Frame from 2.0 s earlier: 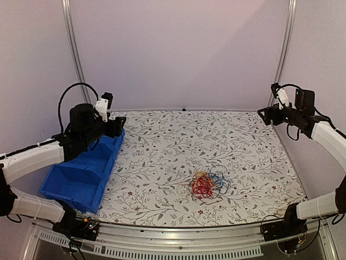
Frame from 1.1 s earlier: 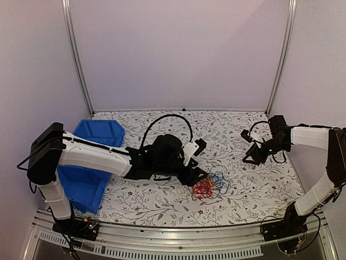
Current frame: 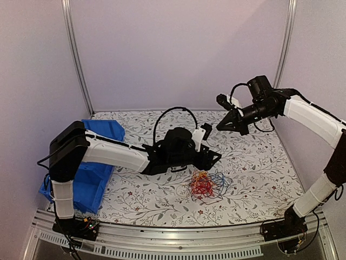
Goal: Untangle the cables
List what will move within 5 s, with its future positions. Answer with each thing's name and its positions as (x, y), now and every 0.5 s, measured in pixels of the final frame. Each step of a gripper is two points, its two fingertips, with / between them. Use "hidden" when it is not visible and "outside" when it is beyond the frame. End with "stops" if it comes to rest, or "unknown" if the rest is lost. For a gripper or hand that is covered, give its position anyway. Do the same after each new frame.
blue cable: (217, 168) (230, 125) (254, 82) (230, 108) (235, 135) (226, 139) (225, 141) (216, 141) (172, 125) (132, 114) (110, 123)
red cable bundle: (203, 187) (203, 189) (203, 194) stops
yellow cable bundle: (200, 180) (198, 182) (196, 187) stops
robot's left gripper: (208, 149)/(220, 156) (217, 164)/(219, 165) (207, 174)/(210, 176) (197, 147)/(207, 153) (202, 122)/(214, 130) (222, 135)/(231, 144) (224, 147)/(224, 148) (210, 129)/(210, 129) (159, 91)/(160, 91) (125, 94)/(125, 94) (104, 113)/(104, 113)
robot's right gripper: (218, 129)/(218, 129) (246, 56)/(246, 56) (261, 38)/(261, 38) (248, 84)/(248, 84) (243, 102)/(243, 102) (242, 102)/(242, 102) (242, 103)/(242, 103) (238, 137)/(239, 135) (236, 145)/(239, 140) (237, 147)/(239, 141) (237, 149)/(239, 144)

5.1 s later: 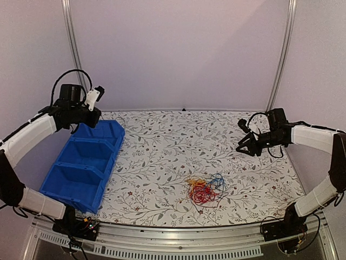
blue cable: (104, 126) (102, 131) (101, 133) stops
blue cable: (217, 183) (217, 183) (217, 183) (217, 183) (217, 183) (217, 183) (216, 173) (220, 146) (234, 112) (260, 80) (257, 87)
robot's left gripper: (100, 114)/(100, 114) (93, 120)/(93, 120) (88, 125)/(95, 126) (111, 109)/(120, 112) (172, 152)/(180, 160) (195, 171)/(202, 179) (210, 164)/(216, 170) (215, 176)/(216, 176) (214, 176)/(214, 176) (213, 177)/(213, 177) (209, 177)/(211, 178)
robot's right gripper: (237, 150)/(239, 144) (237, 153)/(239, 148) (237, 155)/(239, 149) (235, 156)/(238, 151) (225, 169)/(225, 163) (219, 177)/(219, 172) (215, 156)/(215, 156) (223, 104)/(223, 104) (252, 52)/(252, 52) (274, 29)/(274, 29) (279, 45)/(279, 45)

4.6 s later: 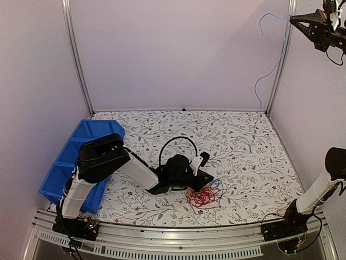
blue cable: (268, 71) (254, 93) (238, 125) (230, 143) (228, 144) (228, 156) (227, 170) (227, 170) (227, 170) (226, 168) (208, 147)
robot's left gripper: (212, 178)/(212, 178) (208, 171)/(212, 174) (206, 130)/(216, 135) (208, 113)/(217, 116) (222, 127)/(222, 127) (169, 106)/(170, 106) (178, 91)/(185, 92) (216, 149)/(224, 155) (220, 161)/(225, 165) (222, 161)/(222, 161) (205, 133)/(205, 133)
robot's right gripper: (289, 20)/(289, 20) (275, 56)/(275, 56) (253, 99)/(253, 99) (240, 116)/(240, 115) (239, 116)/(239, 116) (246, 113)/(246, 112) (243, 117)/(243, 116) (243, 149)/(246, 143) (243, 154)/(246, 149) stops

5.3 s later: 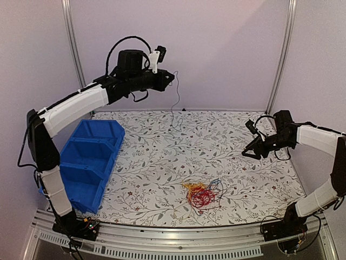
blue cable: (176, 106) (141, 93) (100, 87) (93, 113) (94, 129) (96, 134) stops
robot's left gripper: (173, 78)/(173, 78) (128, 55)/(128, 55) (91, 45)/(91, 45) (82, 79)/(82, 79) (87, 113)/(87, 113) (96, 133)/(97, 133) (90, 121)/(97, 120) (118, 99)/(134, 101) (176, 137)/(184, 142) (175, 169)/(183, 171) (177, 164)/(185, 166)
robot's right gripper: (243, 154)/(247, 148) (242, 155)/(246, 150) (241, 157)/(245, 152) (241, 158)/(245, 152) (241, 158)/(245, 152) (241, 159)/(245, 153) (239, 161)/(243, 155) (230, 171)/(232, 162) (222, 181)/(222, 172) (211, 187)/(208, 177) (209, 187)/(208, 182)

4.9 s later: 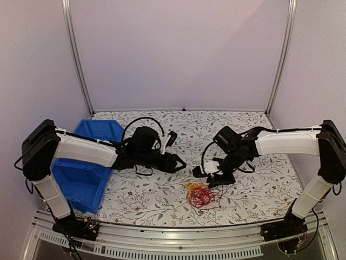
blue cable: (213, 189) (213, 189) (214, 189) (213, 175) (216, 141) (213, 86) (221, 125) (211, 121) (215, 135) (210, 132) (207, 142)
robot's left gripper: (177, 164)/(185, 166) (177, 167)/(186, 169) (178, 167)/(187, 169) (192, 167)/(200, 176) (222, 166)/(224, 169) (214, 181)/(216, 182) (202, 164)/(208, 170) (201, 131)/(212, 141) (217, 135)/(228, 147) (224, 134)/(224, 135) (219, 119)/(219, 119)
robot's right gripper: (210, 187)/(208, 183) (208, 188)/(206, 182) (202, 186)/(202, 186) (199, 149)/(199, 149) (209, 99)/(209, 98) (233, 50)/(233, 50) (222, 83)/(222, 83) (219, 97)/(219, 97) (216, 98)/(216, 98) (215, 103)/(215, 103) (222, 130)/(223, 125)

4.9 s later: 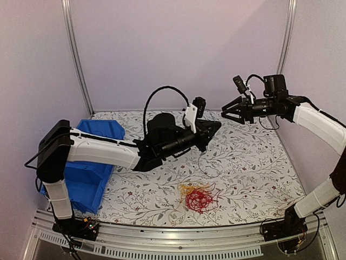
blue cable: (207, 142) (207, 139) (204, 134) (201, 130) (198, 130) (198, 129) (184, 110) (160, 121) (135, 90) (92, 95) (93, 116)
robot's left gripper: (219, 124)/(219, 124) (218, 116)/(218, 117) (216, 108)/(217, 108) (214, 102)/(215, 102) (213, 103)/(213, 103) (212, 103)/(212, 103) (180, 54)/(181, 54) (173, 67)/(173, 67) (130, 40)/(130, 40) (100, 43)/(100, 43) (92, 79)/(92, 79)
robot's right gripper: (221, 115)/(222, 110) (222, 145)/(223, 137) (218, 155)/(218, 146) (211, 157)/(211, 153) (209, 157)/(207, 157) (207, 158)/(207, 158) (210, 158)/(211, 158) (214, 148)/(214, 145) (226, 161)/(228, 156) (231, 161)/(234, 154) (231, 162)/(234, 154)

